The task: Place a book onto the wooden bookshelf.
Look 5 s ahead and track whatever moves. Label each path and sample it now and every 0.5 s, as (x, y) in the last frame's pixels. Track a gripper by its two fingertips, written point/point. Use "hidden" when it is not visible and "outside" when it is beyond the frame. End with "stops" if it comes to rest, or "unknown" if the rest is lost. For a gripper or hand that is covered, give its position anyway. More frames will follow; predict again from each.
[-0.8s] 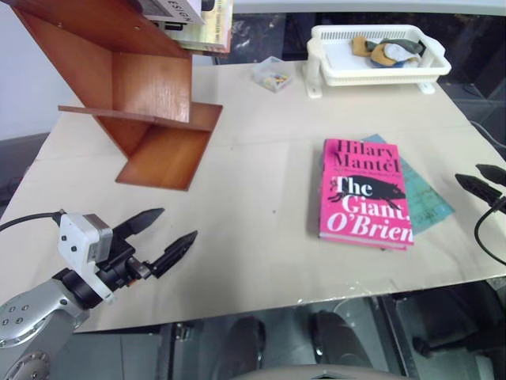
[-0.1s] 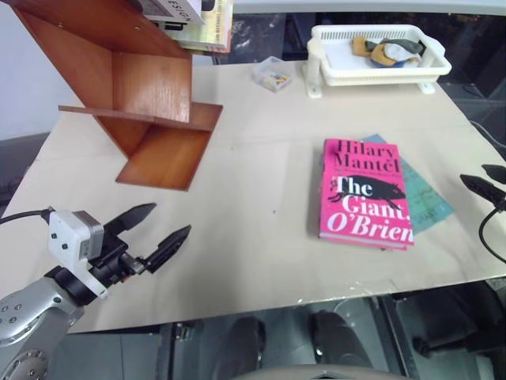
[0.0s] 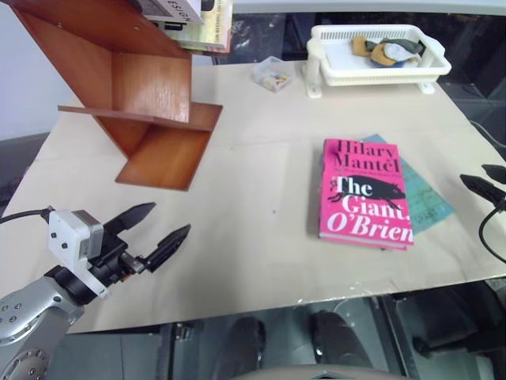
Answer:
pink hardcover book: (364, 192) (364, 192) (364, 192) (368, 194) (374, 195) (376, 196) (376, 196) (376, 194) (373, 180) (348, 152) (313, 117)
left gripper: (156, 203)/(191, 225) (161, 198)/(195, 219) (225, 180)/(248, 190) (280, 175)/(294, 168) (325, 188)/(334, 173) (347, 195)/(354, 179) (351, 195)/(358, 178) (352, 194)/(356, 182) (347, 182)/(349, 175) (331, 151)/(334, 149) (309, 112)/(313, 118)
right gripper: (482, 165)/(460, 175) (482, 166)/(460, 177) (484, 189)/(471, 210) (491, 204)/(480, 231) (501, 207)/(487, 236) (499, 209)/(490, 244) (493, 210)/(487, 251) (492, 206)/(486, 251) (491, 203)/(485, 247) (479, 184)/(476, 225) (461, 155)/(464, 190)

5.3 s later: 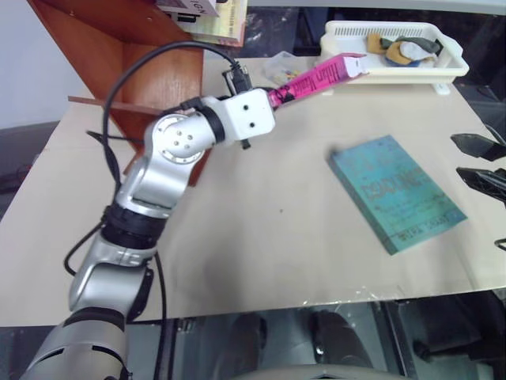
pink hardcover book: (291, 97) (257, 98) (217, 103) (182, 102) (165, 99) (150, 97) (141, 99) (132, 100) stops
left gripper: (296, 88)/(300, 100) (261, 89)/(264, 103) (219, 93)/(218, 109) (181, 92)/(179, 109) (163, 89)/(163, 106) (145, 83)/(146, 105) (125, 72)/(130, 108) (106, 61)/(115, 111) (92, 56)/(108, 111) (89, 69)/(117, 124) (126, 144)/(164, 180)
right gripper: (450, 137)/(456, 169) (438, 133)/(445, 161) (430, 130)/(437, 155) (423, 118)/(434, 147) (421, 112)/(433, 145) (420, 112)/(432, 147) (421, 114)/(432, 148) (422, 115)/(432, 149) (425, 117)/(432, 151) (432, 127)/(439, 160) (448, 149)/(452, 179)

